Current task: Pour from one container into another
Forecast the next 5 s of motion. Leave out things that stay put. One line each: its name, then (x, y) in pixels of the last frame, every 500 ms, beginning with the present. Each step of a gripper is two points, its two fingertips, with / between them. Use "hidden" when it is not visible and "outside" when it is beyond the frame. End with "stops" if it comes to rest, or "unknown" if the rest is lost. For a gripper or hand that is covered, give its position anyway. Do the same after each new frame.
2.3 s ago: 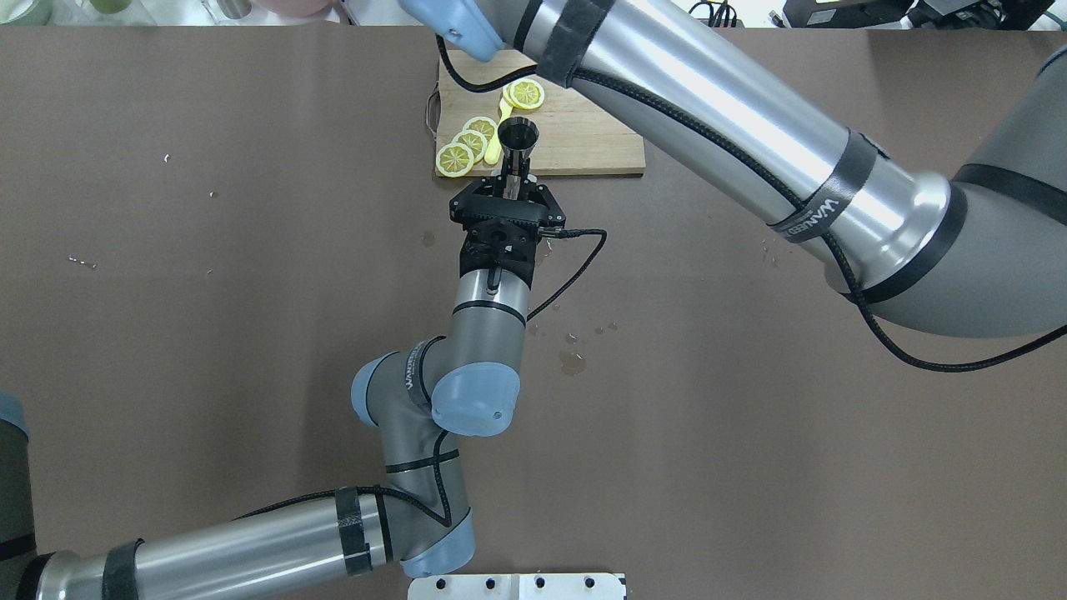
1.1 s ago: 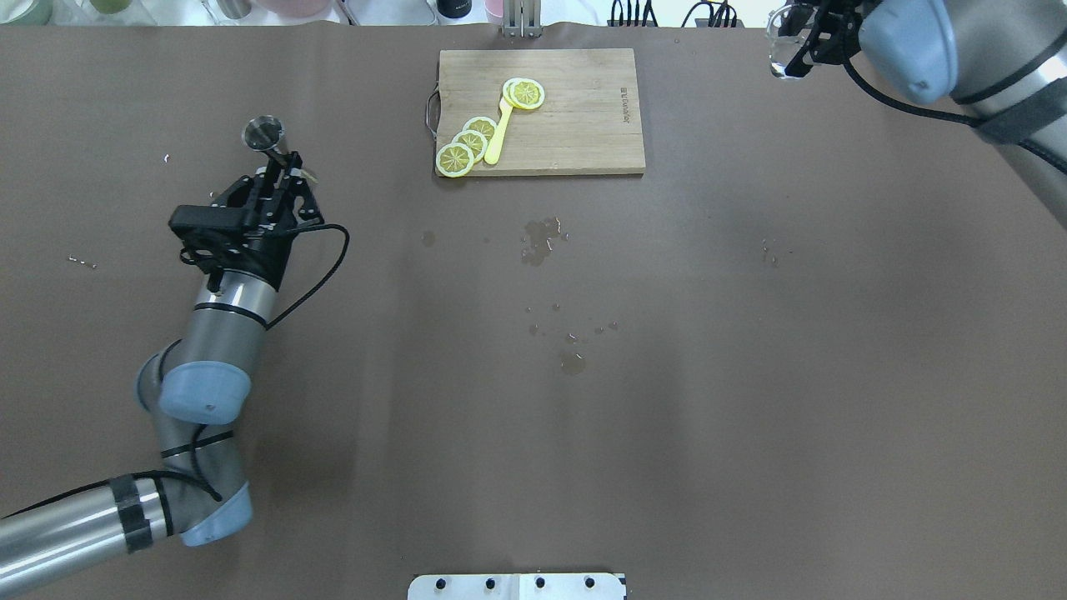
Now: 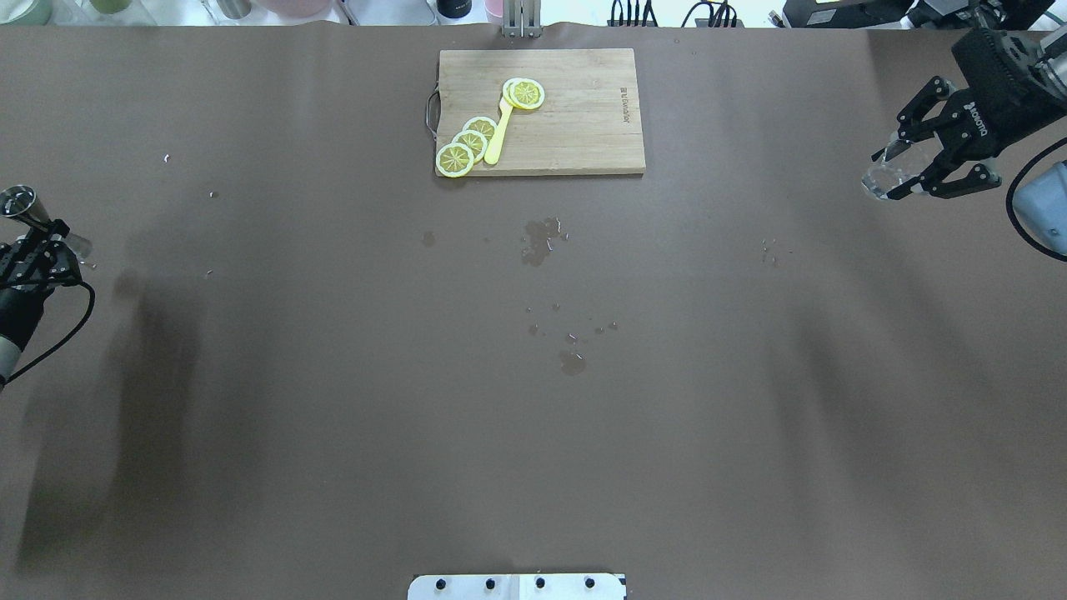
steel jigger: (45, 223) (33, 229) (32, 241) (37, 259) (43, 266) (45, 269) stops
small clear glass cup: (882, 180) (889, 202) (887, 213) (873, 202) (853, 175) (846, 167) (839, 169) (832, 171) (830, 175) stops
robot's left gripper: (48, 223)/(63, 223) (34, 231)/(49, 231) (31, 240)/(45, 239) (38, 259)/(52, 257) (43, 265)/(57, 264) (45, 268)/(61, 266) (22, 277)/(78, 269) (13, 279)/(78, 271) outside/(60, 269) outside/(27, 269) outside/(41, 268)
robot's right gripper: (886, 196)/(872, 165) (891, 220)/(878, 191) (891, 238)/(877, 210) (874, 217)/(859, 190) (852, 190)/(839, 164) (845, 182)/(835, 156) (835, 179)/(825, 153) (829, 187)/(818, 161) (830, 193)/(819, 167) stops

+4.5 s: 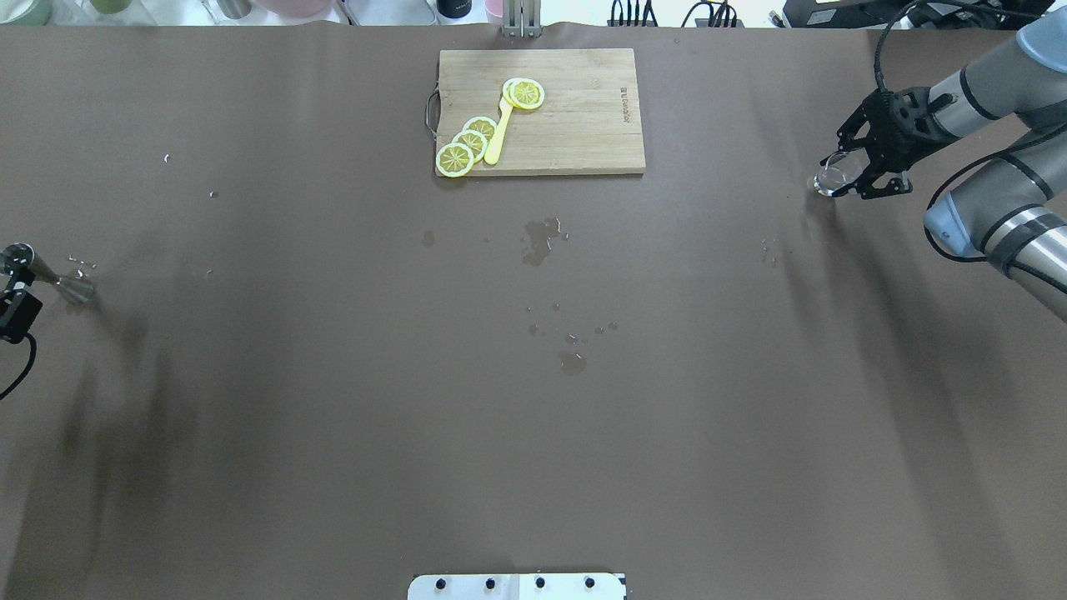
robot's left gripper: outside/(26, 270) outside/(42, 267) outside/(40, 248) outside/(64, 220) outside/(42, 176) outside outside outside outside outside outside
robot's right gripper: (832, 196)/(821, 169) (833, 197)/(823, 171) (835, 200)/(825, 174) (834, 201)/(826, 174) (833, 200)/(825, 173) (839, 207)/(825, 159) (834, 202)/(821, 152) (804, 173)/(799, 122) (788, 111)/(806, 60) (859, 50)/(899, 5) (986, 79)/(1043, 44)

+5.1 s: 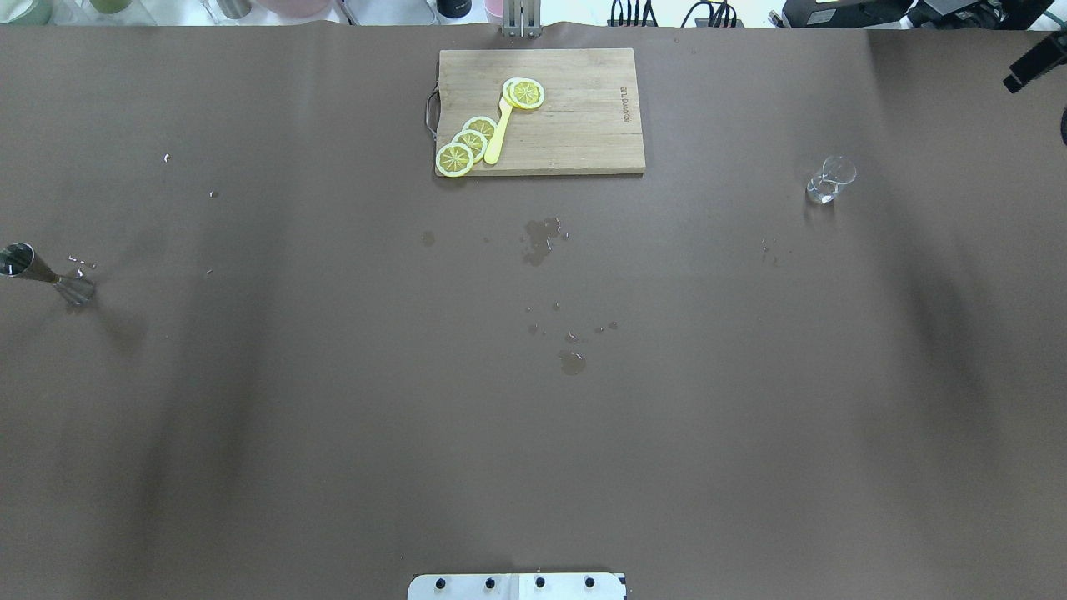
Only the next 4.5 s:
robot's right gripper: (1008, 90)/(1065, 58) outside outside outside outside outside outside stops

